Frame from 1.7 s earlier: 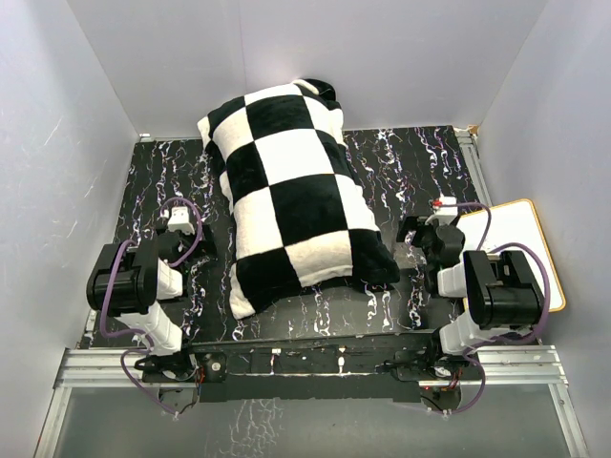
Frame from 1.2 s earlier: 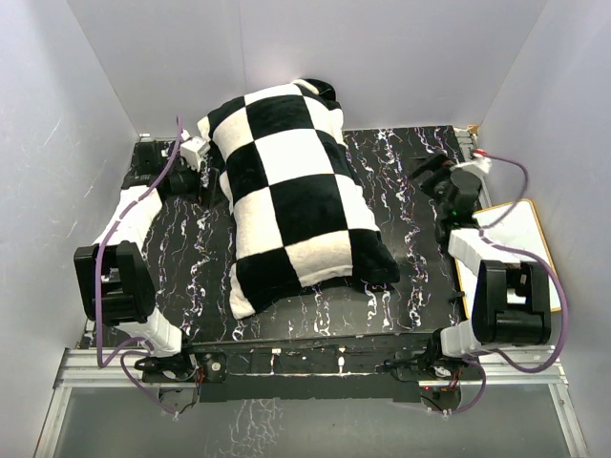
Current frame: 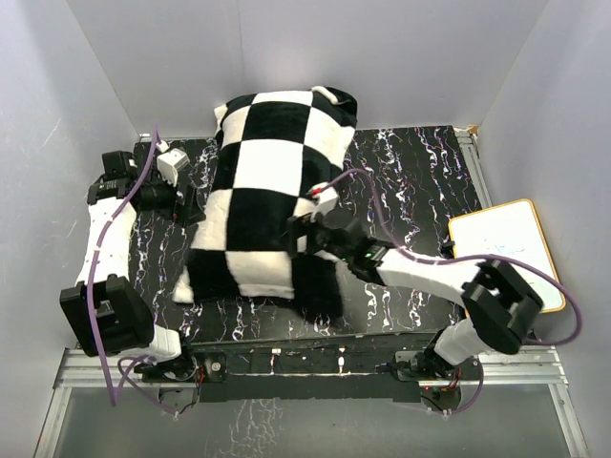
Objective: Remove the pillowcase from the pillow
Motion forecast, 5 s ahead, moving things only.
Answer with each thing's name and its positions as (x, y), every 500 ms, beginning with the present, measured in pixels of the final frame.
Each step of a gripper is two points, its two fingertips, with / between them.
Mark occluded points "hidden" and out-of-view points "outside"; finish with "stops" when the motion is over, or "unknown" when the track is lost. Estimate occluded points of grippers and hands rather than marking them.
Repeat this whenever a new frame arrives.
black-and-white checkered pillowcase: (271, 198) (245, 198) (248, 194) (250, 186) (260, 184) (265, 183) (268, 178) (277, 189) (287, 206) (292, 191) (293, 177)
robot's left gripper: (184, 202)/(207, 216) (189, 225)/(209, 244) (184, 229)/(205, 244) (170, 212)/(195, 225) (169, 196)/(195, 212) (181, 247)/(201, 270) (175, 252)/(179, 255) (145, 152)/(147, 153) (144, 152)/(146, 153) (139, 120)/(173, 131) (206, 165)/(232, 185)
robot's right gripper: (279, 239)/(304, 229) (227, 233)/(249, 222) (331, 105)/(356, 113) (328, 151)/(334, 154) (372, 173)/(374, 174) (372, 182)/(375, 184) (370, 183)/(373, 184) (381, 147)/(385, 148) (389, 108)/(393, 109) (373, 115)/(399, 126) (371, 127)/(398, 140)

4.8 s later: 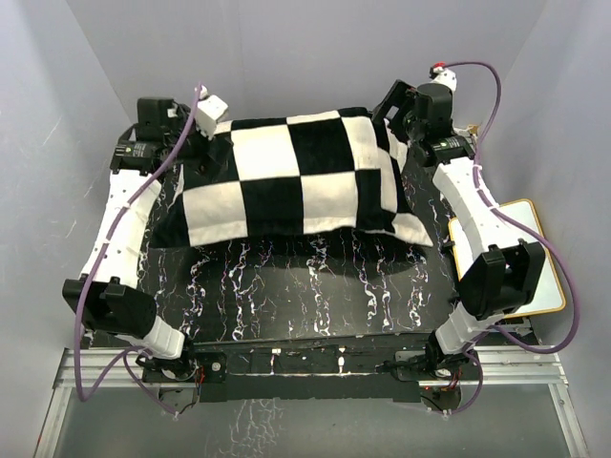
black-and-white checkered pillowcase: (294, 178) (292, 176) (287, 183) (263, 194) (225, 209) (225, 209) (225, 209) (224, 209) stops
robot's left gripper: (197, 144)/(226, 166) (213, 181)/(228, 192) (213, 202)/(214, 203) (200, 188)/(217, 202) (247, 178)/(263, 193) (265, 180)/(284, 201) (294, 173)/(315, 194) (282, 173)/(292, 183) (251, 168)/(253, 170) (257, 182)/(258, 183) (258, 184)/(259, 184)
robot's right gripper: (376, 109)/(404, 122) (359, 145)/(384, 156) (350, 130)/(372, 138) (295, 146)/(316, 146) (292, 175)/(314, 178) (325, 184)/(346, 189) (306, 204)/(319, 206) (314, 209)/(316, 209) (321, 210)/(323, 211) (317, 185)/(337, 188) (297, 195)/(322, 195)

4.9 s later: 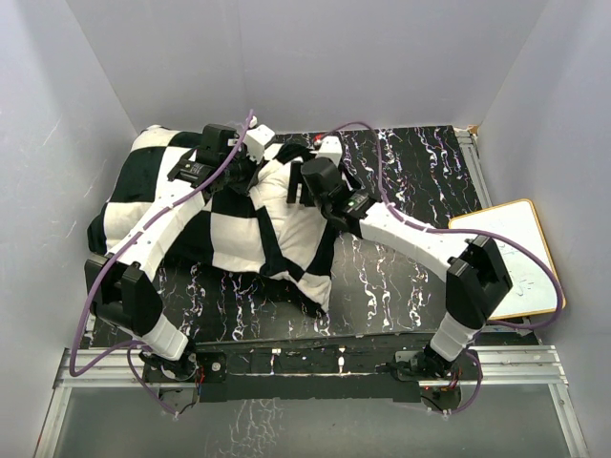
black-and-white checkered pillowcase: (220, 207) (220, 207) (224, 199) (239, 175) (237, 179) (241, 185) (247, 187) (238, 177) (230, 146) (263, 105) (289, 76)
white pillow: (223, 204) (225, 205) (227, 195) (236, 169) (234, 177) (238, 182) (244, 184) (237, 174) (233, 144) (265, 107) (290, 93)
robot's left gripper: (258, 183)/(259, 184) (259, 186)/(260, 187) (258, 160)/(268, 168) (254, 86)/(273, 110) (264, 83)/(280, 109) (274, 80)/(288, 114) (313, 109)/(315, 128) (296, 82)/(297, 83) (256, 44)/(257, 45) (309, 36)/(310, 37) (270, 37)/(272, 39)
robot's right gripper: (290, 187)/(317, 187) (332, 205)/(347, 207) (325, 151)/(328, 151) (283, 93)/(285, 92) (273, 107)/(274, 105) (277, 113)/(278, 111) (278, 126)/(278, 124) (315, 85)/(330, 78) (242, 191)/(251, 169) (241, 175)/(259, 164) (304, 126)/(327, 119)

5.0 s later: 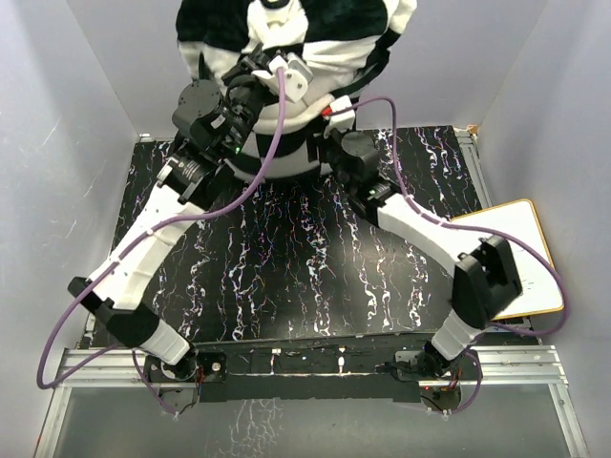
black-and-white checkered pillowcase: (291, 74) (293, 102) (292, 102) (290, 101) (290, 102) (290, 103) (296, 104) (295, 105) (293, 108) (301, 126) (309, 143)
white pillow: (291, 92) (292, 122) (291, 122) (289, 122) (289, 123) (290, 124) (294, 124) (294, 124) (292, 127) (301, 145) (309, 162)
robot's left gripper: (268, 45)/(270, 47) (277, 89)/(278, 91) (277, 88)/(279, 90) (275, 89)/(276, 91) (273, 78)/(287, 93) (297, 66)/(304, 75) (321, 54)/(322, 56) (326, 80)/(327, 81) (319, 81)/(320, 82) (318, 63)/(319, 65) (325, 89)/(326, 90)
robot's right gripper: (305, 132)/(328, 124) (324, 144)/(360, 134) (296, 110)/(335, 98) (299, 81)/(342, 67) (308, 74)/(314, 71) (301, 75)/(304, 73) (319, 120)/(346, 105) (298, 102)/(333, 89) (302, 93)/(306, 92) (312, 145)/(315, 144) (344, 174)/(347, 173)

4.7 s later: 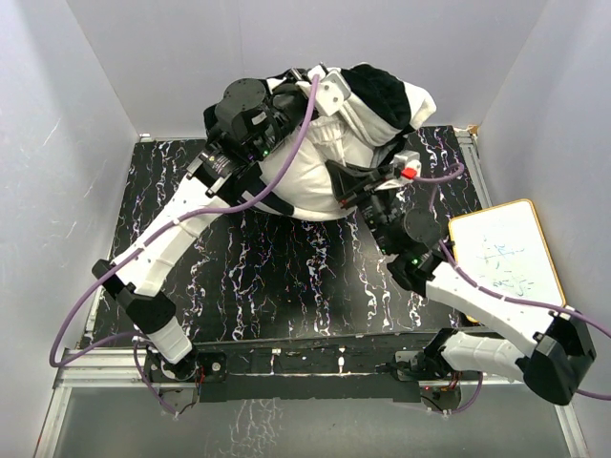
black-and-white checkered pillowcase: (311, 136) (307, 148) (305, 158) (304, 164) (304, 164) (305, 161) (306, 158) (309, 165) (309, 170) (289, 158) (277, 161)
white pillow: (311, 156) (307, 167) (302, 176) (298, 183) (298, 182) (300, 178) (303, 174) (305, 181) (305, 186) (285, 174) (277, 175)
robot's left gripper: (321, 69)/(322, 71) (315, 102)/(316, 103) (307, 120)/(308, 121) (309, 129)/(309, 130) (308, 126)/(309, 127) (304, 120)/(305, 121) (303, 113)/(305, 114) (307, 116)/(308, 118) (302, 113)/(303, 115) (221, 64)/(222, 65) (272, 123)/(273, 124)
robot's right gripper: (327, 162)/(330, 161) (337, 180)/(344, 176) (294, 180)/(311, 140) (288, 183)/(295, 139) (291, 184)/(302, 148) (289, 166)/(297, 141) (309, 164)/(311, 160) (324, 190)/(326, 186) (329, 190)/(331, 186) (342, 209)/(344, 206) (298, 186)/(311, 134)

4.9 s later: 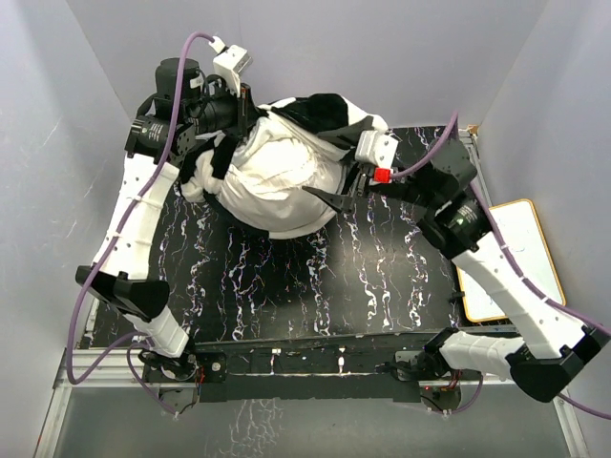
black-and-white checkered pillowcase: (276, 160) (282, 163) (282, 165) (286, 163) (291, 161) (285, 155) (277, 147) (271, 144) (269, 143) (271, 145) (270, 149)
white pillow: (277, 175) (280, 176) (280, 177) (287, 177) (294, 176) (286, 172) (274, 166) (267, 164) (265, 164) (265, 166) (264, 170)
robot's left gripper: (268, 121)/(269, 122) (282, 126)/(282, 127) (279, 124)/(280, 125) (261, 127)/(262, 128) (254, 113)/(255, 114) (253, 140)/(254, 141) (218, 65)/(252, 93) (176, 70)/(220, 121) (218, 127)/(238, 168) (198, 129)/(225, 179) (222, 136)/(237, 170)
robot's right gripper: (300, 186)/(315, 136) (270, 211)/(269, 162) (262, 203)/(260, 166) (268, 183)/(270, 178) (309, 165)/(311, 160) (321, 169)/(322, 165) (295, 143)/(297, 139) (241, 136)/(244, 132) (240, 142)/(243, 138) (239, 143)/(242, 139) (234, 148)/(237, 144)

